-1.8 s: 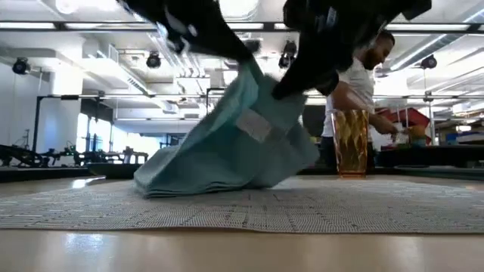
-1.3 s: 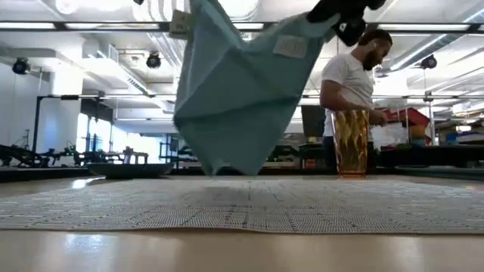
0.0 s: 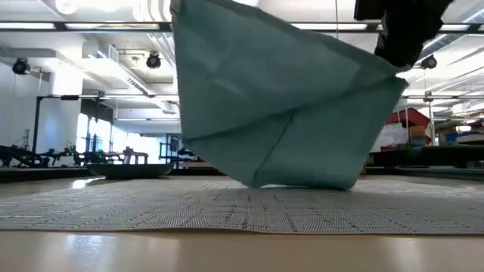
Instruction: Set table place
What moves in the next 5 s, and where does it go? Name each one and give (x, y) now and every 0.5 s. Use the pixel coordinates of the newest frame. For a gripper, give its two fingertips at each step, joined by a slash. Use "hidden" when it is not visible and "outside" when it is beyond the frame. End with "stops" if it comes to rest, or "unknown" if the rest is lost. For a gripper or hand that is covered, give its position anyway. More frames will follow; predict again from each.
light teal cloth napkin: (281, 101) (189, 106) (173, 121) (183, 113) (194, 105) (195, 99) (182, 96) (181, 94) (228, 89) (250, 80) (253, 74)
right gripper: (390, 65)/(399, 68) (372, 66)/(399, 86) (248, 24)/(299, 37) (233, 35)/(267, 61) (218, 45)/(234, 85) (214, 59)/(221, 98) (229, 78)/(237, 94) (239, 89)/(244, 96) (290, 43)/(294, 48) (319, 14)/(322, 20) outside

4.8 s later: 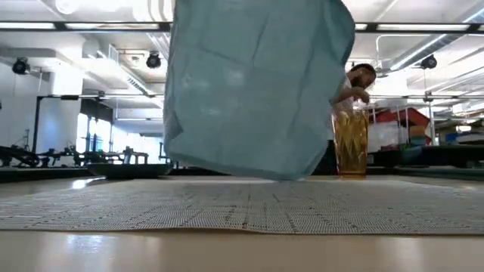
light teal cloth napkin: (254, 74) (251, 75) (250, 83) (234, 120) (225, 145) (238, 193) (243, 204) stops
left gripper: outside outside outside outside outside outside outside outside (105, 173)/(113, 170) (107, 161)/(113, 158) (110, 150)/(113, 147)
right gripper: outside outside outside (475, 86)/(481, 91) (473, 110)/(479, 115) outside outside outside (330, 176)/(334, 179) (326, 176)/(331, 180) (323, 177)/(328, 181)

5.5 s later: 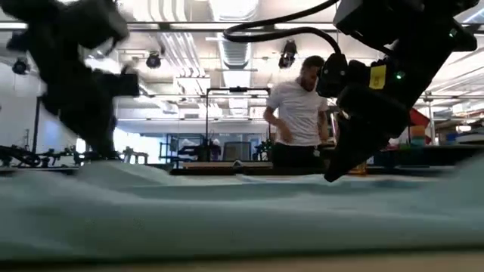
left gripper: (110, 165)/(116, 161) (137, 175)/(142, 172) (103, 177)/(111, 172) (166, 154)/(172, 151) (193, 164)/(200, 160) (168, 144)/(174, 138) (186, 152)/(193, 146) (205, 160)/(212, 155) (203, 153)/(209, 148) (209, 190)/(218, 186) (204, 189)/(213, 186)
right gripper: (324, 178)/(330, 182) (322, 177)/(328, 181) (321, 176)/(327, 181) (313, 175)/(319, 178) (313, 174)/(319, 178) (311, 172)/(317, 176) (312, 173)/(318, 178) stops

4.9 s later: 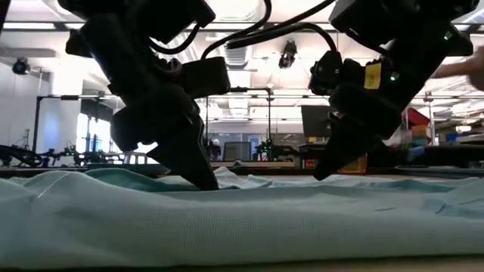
light teal cloth napkin: (233, 218) (232, 212) (231, 207) (230, 203) (230, 204) (230, 205) (212, 197) (186, 190) (189, 195) (193, 201) (195, 201)
left gripper: (210, 193)/(219, 189) (181, 177)/(189, 173) (152, 161)/(160, 158) (136, 145)/(142, 142) (143, 144)/(150, 141) (93, 166)/(104, 162) (32, 192)/(51, 184) (9, 208)/(32, 196) (16, 196)/(43, 187) (23, 185)/(53, 178) (20, 136)/(57, 142)
right gripper: (313, 176)/(319, 181) (313, 176)/(321, 179) (313, 175)/(322, 178) (320, 162)/(330, 165) (380, 127)/(390, 131) (442, 128)/(451, 131) outside outside outside outside outside

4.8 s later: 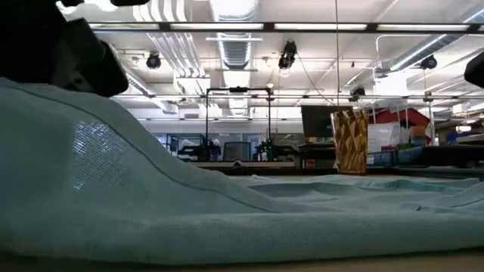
light teal cloth napkin: (193, 199) (197, 202) (197, 201) (197, 200) (197, 200) (197, 199) (198, 199) (198, 199) (216, 139) (237, 102) (241, 103)
left gripper: (15, 155)/(60, 155) (27, 119)/(53, 129) (39, 124)/(53, 122) (48, 124)/(61, 121) (57, 124)/(69, 120) (64, 124)/(76, 119) (70, 124)/(82, 119) (76, 125)/(88, 119) (53, 40)/(66, 37) outside outside

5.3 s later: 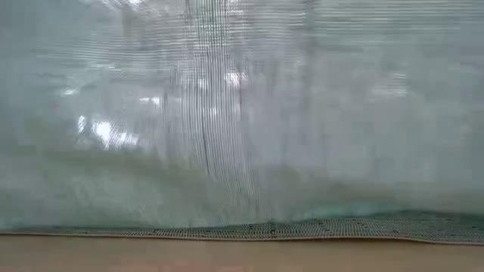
light teal cloth napkin: (240, 110) (235, 147) (231, 166) (231, 169) (235, 170) (238, 171) (240, 175) (244, 183) (246, 184) (243, 187) (242, 187)
left gripper: outside (58, 83)/(67, 79) (62, 117)/(71, 113) (69, 131)/(77, 127) (78, 139)/(86, 135) (84, 144)/(91, 141) (85, 148)/(94, 141) (90, 133)/(101, 125) (79, 128)/(94, 131) (44, 171)/(62, 170) (87, 131)/(97, 128)
right gripper: outside (404, 94)/(411, 99) (402, 128)/(409, 132) (387, 134)/(394, 138) (374, 135)/(381, 139) (370, 139)/(376, 143) (371, 142)/(377, 146) (371, 134)/(376, 139) (378, 138)/(395, 135) (423, 174)/(444, 176) (415, 165)/(433, 168)

